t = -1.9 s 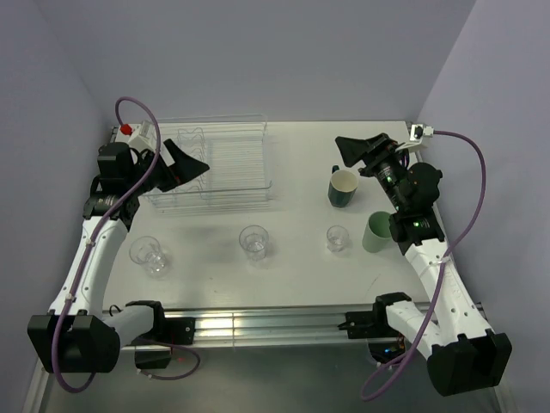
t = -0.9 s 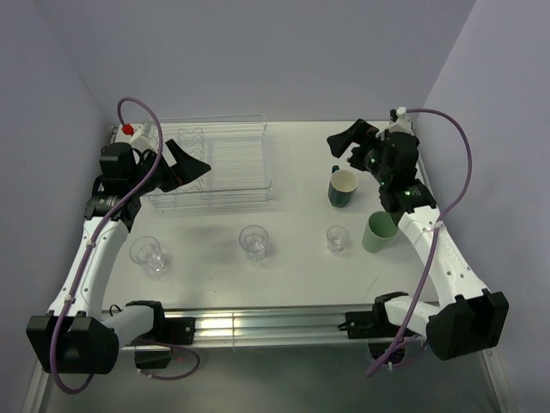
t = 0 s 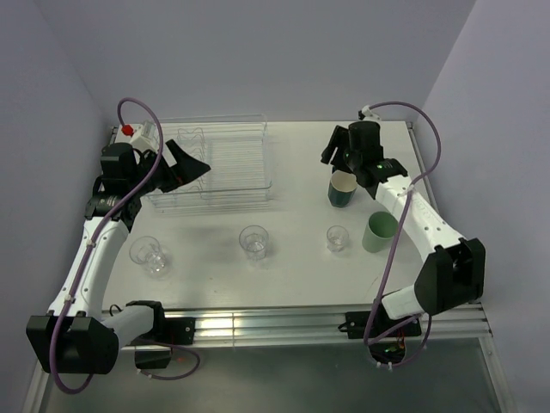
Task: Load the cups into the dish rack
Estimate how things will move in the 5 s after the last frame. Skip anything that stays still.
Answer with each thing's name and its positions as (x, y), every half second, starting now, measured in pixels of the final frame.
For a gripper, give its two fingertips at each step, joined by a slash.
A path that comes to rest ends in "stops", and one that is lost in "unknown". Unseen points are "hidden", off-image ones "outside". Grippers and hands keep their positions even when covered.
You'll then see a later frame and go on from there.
dark green mug: (342, 188) (342, 188) (342, 188) (342, 188) (343, 189) (343, 191) (343, 191) (341, 190) (340, 183) (328, 160) (289, 136)
robot's left gripper: (189, 175)/(208, 166) (189, 176)/(209, 167) (189, 177)/(209, 167) (189, 178)/(209, 168) (189, 179)/(209, 169) (189, 179)/(209, 169) (189, 179)/(209, 169) (189, 179)/(209, 169) (192, 180)/(211, 170) (199, 178)/(216, 167) (233, 152)/(243, 140)
robot's right gripper: (324, 154)/(343, 160) (330, 165)/(346, 169) (328, 172)/(342, 177) (326, 180)/(339, 184) (328, 185)/(337, 187) (334, 184)/(334, 184) (333, 184)/(333, 184) (332, 185)/(332, 185) (330, 181)/(330, 181) (322, 152)/(322, 152) (278, 125)/(278, 125)

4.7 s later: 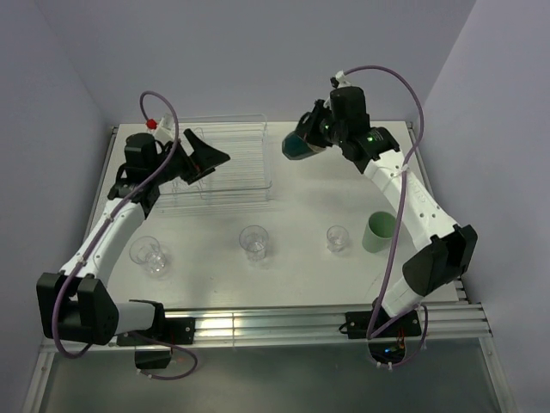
dark green mug: (303, 141) (276, 131) (253, 123) (244, 123) (245, 128) (245, 128) (239, 123) (230, 123) (222, 131) (217, 135) (219, 137)
robot's left gripper: (214, 168)/(228, 156) (237, 143)/(245, 132) (241, 132)/(246, 124) (245, 131)/(246, 125) (245, 136)/(247, 129) (245, 138)/(248, 130) (234, 133)/(245, 124) (212, 117)/(235, 108) (210, 147)/(233, 135) (208, 146)/(226, 128) (212, 150)/(226, 128)
robot's right gripper: (299, 133)/(299, 133) (266, 121)/(266, 121) (256, 113)/(256, 113) (250, 113)/(250, 113) (253, 117)/(253, 117) (255, 115)/(256, 120) (271, 115)/(278, 122) (302, 124)/(313, 131) (308, 126)/(319, 133) (310, 128)/(322, 134) (311, 130)/(323, 136)

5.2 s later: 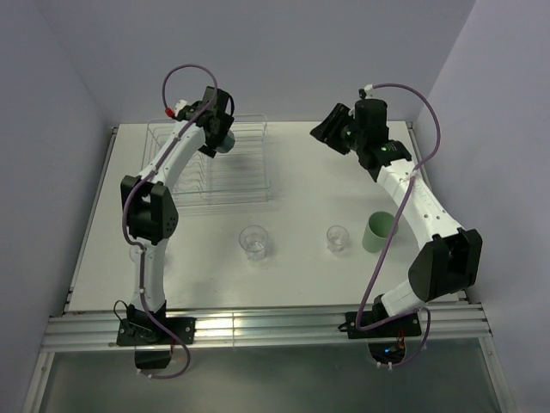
dark green mug: (220, 138) (217, 143) (214, 147) (215, 148) (216, 147) (216, 145) stops
robot's left gripper: (213, 151)/(225, 128) (212, 161)/(223, 140) (206, 160)/(217, 139) (207, 161)/(218, 140) (207, 160)/(219, 139) (208, 157)/(221, 135) (208, 156)/(222, 134) (209, 156)/(224, 135) stops
robot's right gripper: (313, 132)/(324, 138) (314, 134)/(325, 141) (313, 136)/(324, 143) (313, 137)/(324, 144) (312, 138)/(322, 145) (311, 139)/(322, 145) (310, 138)/(321, 145) (310, 139)/(321, 145) stops

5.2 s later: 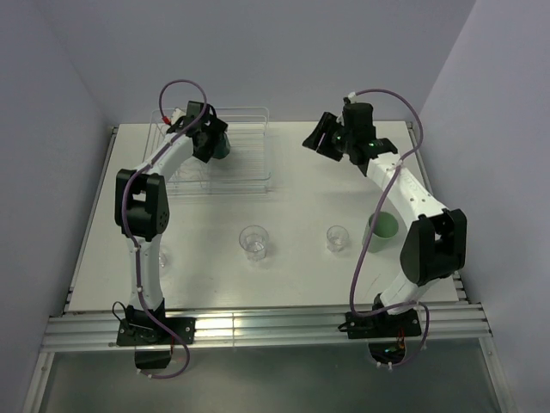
robot's left gripper: (212, 154)/(225, 131) (212, 154)/(225, 131) (212, 153)/(224, 130) (212, 152)/(224, 129) (212, 150)/(225, 127) (211, 134)/(224, 109) (211, 135)/(224, 111) (216, 125)/(217, 121) (217, 109)/(217, 109) (216, 112)/(216, 112) (216, 119)/(216, 119)
robot's right gripper: (303, 144)/(317, 150) (277, 155)/(292, 159) (262, 170)/(276, 171) (268, 174)/(271, 174) stops

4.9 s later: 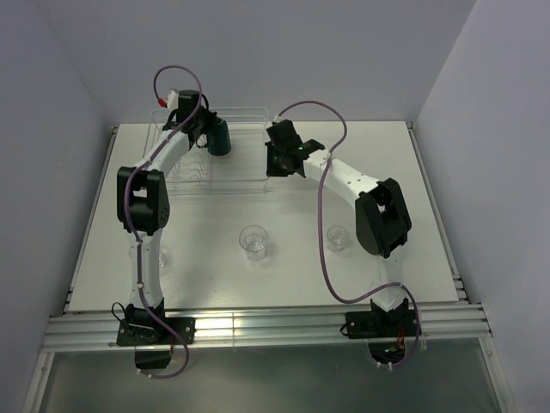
robot's left gripper: (217, 118)/(217, 118) (215, 122)/(215, 122) (213, 126)/(218, 118) (209, 127)/(220, 109) (210, 121)/(223, 103) (204, 100)/(219, 79) (201, 113)/(218, 91) (175, 139)/(196, 119) (153, 168)/(177, 148) (152, 174)/(176, 156) (153, 176)/(177, 158)
robot's right gripper: (268, 175)/(269, 175) (268, 175)/(269, 175) (267, 175)/(268, 175) (267, 175)/(268, 175) (267, 175)/(268, 175) (262, 178)/(271, 178) (260, 175)/(278, 174) (264, 183)/(283, 180) (236, 229)/(251, 220) (242, 236)/(257, 227) (242, 241)/(255, 232)

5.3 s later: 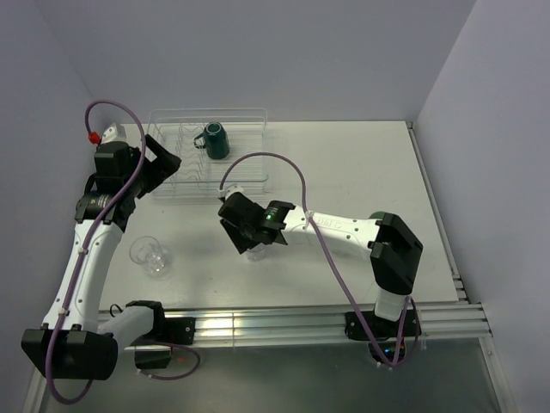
clear drinking glass: (254, 243) (254, 243) (261, 212) (260, 161) (246, 139) (247, 133) (251, 129) (253, 126) (253, 116) (249, 115) (250, 120)
robot's left gripper: (154, 177)/(178, 159) (155, 179)/(179, 161) (167, 178)/(188, 161) (203, 152)/(214, 138) (230, 133)/(237, 123) (239, 132)/(243, 125) (240, 134)/(244, 128) (244, 133)/(248, 127) (241, 122)/(249, 113) (226, 89)/(243, 79) (241, 122)/(262, 120)
robot's right gripper: (240, 244)/(253, 235) (241, 251)/(250, 244) (245, 238)/(245, 238) (259, 144)/(259, 144) (249, 131)/(249, 131) (252, 124)/(252, 124) (256, 120)/(256, 120) (258, 119)/(258, 121) (268, 119)/(271, 124) (285, 126)/(291, 132) (292, 134)/(300, 139)

